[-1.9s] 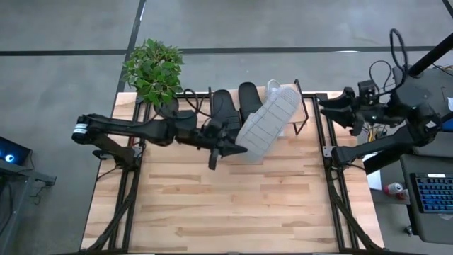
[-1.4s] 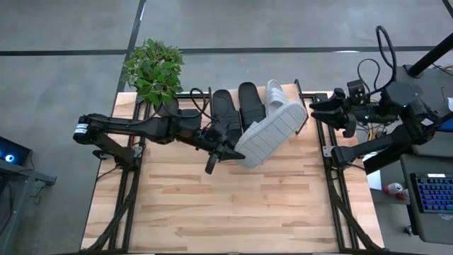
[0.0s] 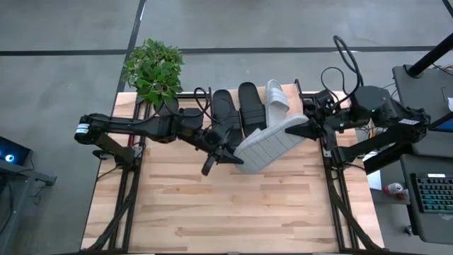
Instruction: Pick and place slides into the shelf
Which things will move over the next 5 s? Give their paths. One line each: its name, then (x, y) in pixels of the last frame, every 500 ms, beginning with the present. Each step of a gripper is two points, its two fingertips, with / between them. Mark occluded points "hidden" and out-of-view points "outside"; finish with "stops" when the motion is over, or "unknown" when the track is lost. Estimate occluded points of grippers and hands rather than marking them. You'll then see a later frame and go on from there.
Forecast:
white slide sandal: (272, 142) (273, 140) (298, 124) (314, 110) (318, 97) (313, 95) (303, 100) (299, 103) (296, 103) (294, 99) (293, 99)
robot's left gripper: (243, 161)/(243, 162) (245, 155)/(243, 162) (245, 140)/(243, 151) (246, 125)/(246, 135) (246, 124)/(247, 134) (246, 125)/(247, 135) (246, 126)/(247, 135) (246, 126)/(247, 135) (247, 129)/(248, 137) (252, 146)/(252, 155) (252, 146)/(252, 155)
robot's right gripper: (284, 129)/(283, 127) (287, 127)/(286, 125) (308, 114)/(308, 113) (318, 108)/(319, 107) (311, 102)/(312, 101) (308, 100)/(309, 99) (301, 106)/(302, 104) (296, 110)/(298, 109) (295, 111)/(297, 110) (292, 109)/(293, 108) (288, 111)/(290, 109)

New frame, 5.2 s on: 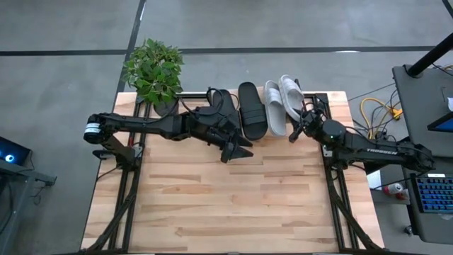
robot's left gripper: (252, 146)/(253, 155) (253, 146)/(253, 155) (252, 146)/(252, 155) (252, 146)/(252, 155) (253, 146)/(252, 155) (253, 144)/(253, 154) (250, 125)/(249, 136) (242, 101)/(244, 113) (243, 100)/(245, 111) (245, 98)/(246, 110) (238, 101)/(238, 112)
robot's right gripper: (286, 113)/(290, 109) (282, 123)/(289, 113) (281, 124)/(289, 113) (282, 121)/(290, 109) (286, 117)/(295, 104) (288, 117)/(296, 106) (294, 112)/(300, 102) (301, 111)/(302, 100) (315, 112)/(310, 100) (311, 118)/(303, 106) (322, 131)/(310, 116)

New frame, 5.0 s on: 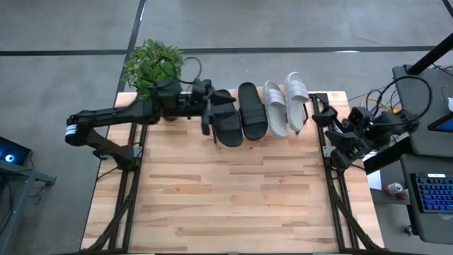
robot's left gripper: (238, 101)/(238, 112) (231, 118)/(231, 119) (220, 122)/(220, 122) (216, 123)/(216, 123) (214, 125)/(214, 125) (208, 128)/(208, 128) (198, 132)/(198, 132) (187, 136)/(187, 136) (179, 141)/(179, 141) (174, 139)/(174, 139) (179, 142)/(179, 142)
robot's right gripper: (322, 131)/(310, 116) (322, 132)/(314, 117) (323, 128)/(322, 128) (339, 110)/(339, 110) (331, 113)/(331, 113) (336, 118)/(336, 118) (336, 132)/(336, 132) (321, 146)/(321, 146) (308, 161)/(308, 161) (306, 161)/(306, 161) (300, 166)/(300, 166)

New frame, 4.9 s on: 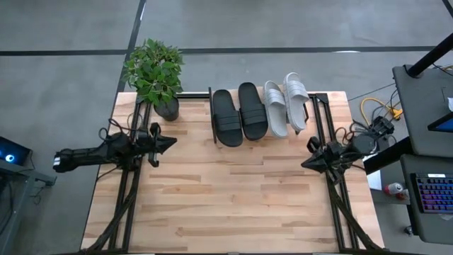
robot's left gripper: (178, 141)/(178, 141) (180, 144)/(180, 144) (180, 145)/(180, 145) (182, 152)/(182, 152) stops
robot's right gripper: (302, 164)/(302, 164) (299, 173)/(299, 173) (297, 180)/(297, 180) stops

